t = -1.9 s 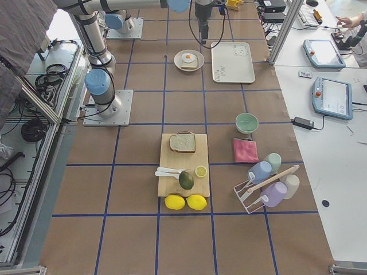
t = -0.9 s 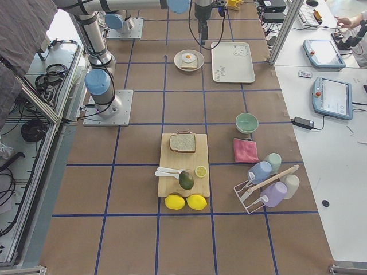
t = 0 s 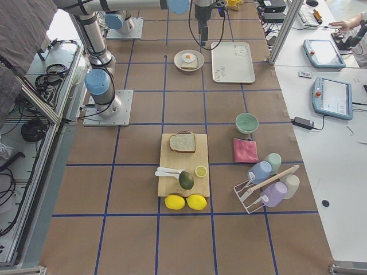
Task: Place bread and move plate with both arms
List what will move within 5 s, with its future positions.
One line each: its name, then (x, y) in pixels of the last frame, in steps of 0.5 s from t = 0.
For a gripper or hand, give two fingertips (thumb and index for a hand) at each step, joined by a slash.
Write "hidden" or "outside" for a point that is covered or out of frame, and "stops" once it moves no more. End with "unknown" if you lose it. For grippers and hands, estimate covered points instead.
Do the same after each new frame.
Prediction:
human hand: (335, 27)/(329, 23) (335, 27)/(329, 24) (335, 27)/(329, 24) (340, 24)/(335, 19) (337, 27)/(331, 24) stops
robot's right gripper: (201, 35)/(203, 46) (202, 43)/(203, 54) (201, 49)/(202, 61) (198, 66)/(200, 77) (197, 90)/(198, 103) (189, 116)/(190, 127) (186, 126)/(187, 136) (183, 132)/(184, 139) (181, 136)/(182, 140) stops

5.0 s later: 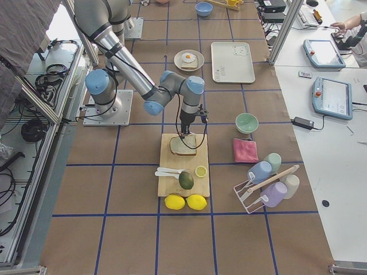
plain bread slice: (183, 145) (188, 138) (192, 132) (192, 112) (190, 87) (188, 61) stops
robot's left gripper: outside outside outside outside outside outside outside outside outside outside outside/(194, 7)
robot's right gripper: (182, 138)/(182, 138) (184, 136)/(184, 136) (190, 126)/(190, 127) (198, 98)/(198, 99) (192, 64)/(192, 65) (186, 49)/(186, 50) (188, 50)/(188, 50) (188, 51)/(188, 51) (192, 46)/(191, 50) (201, 45)/(201, 54) (209, 40)/(212, 50)

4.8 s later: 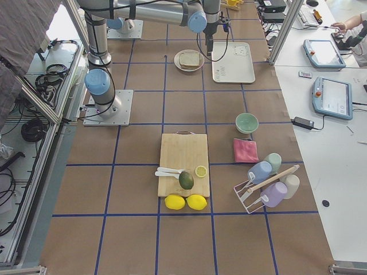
plain bread slice: (189, 59) (189, 59) (189, 59) (189, 59) (190, 55) (191, 55) (193, 55) (197, 52) (201, 49) (214, 52) (228, 55)
round white plate with egg toast: (189, 60) (189, 60) (189, 60) (189, 60) (189, 58) (191, 60) (193, 60) (197, 57) (202, 54) (216, 55) (231, 58)
robot's left gripper: outside (190, 15)/(194, 21) (187, 37)/(190, 43) (187, 46)/(190, 51) (188, 51)/(189, 53) (189, 52)/(189, 52) (190, 51)/(190, 51) (191, 49)/(191, 49) (198, 44)/(199, 44) (217, 45)/(217, 45) (227, 49)/(227, 49)
robot's right gripper: (207, 46)/(208, 56) (208, 34)/(212, 44) stops

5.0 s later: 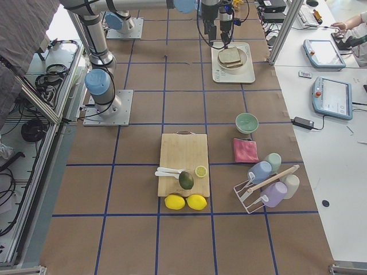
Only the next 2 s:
robot's left gripper: (227, 49)/(227, 49) (226, 46)/(228, 47) (212, 19)/(216, 24) outside outside

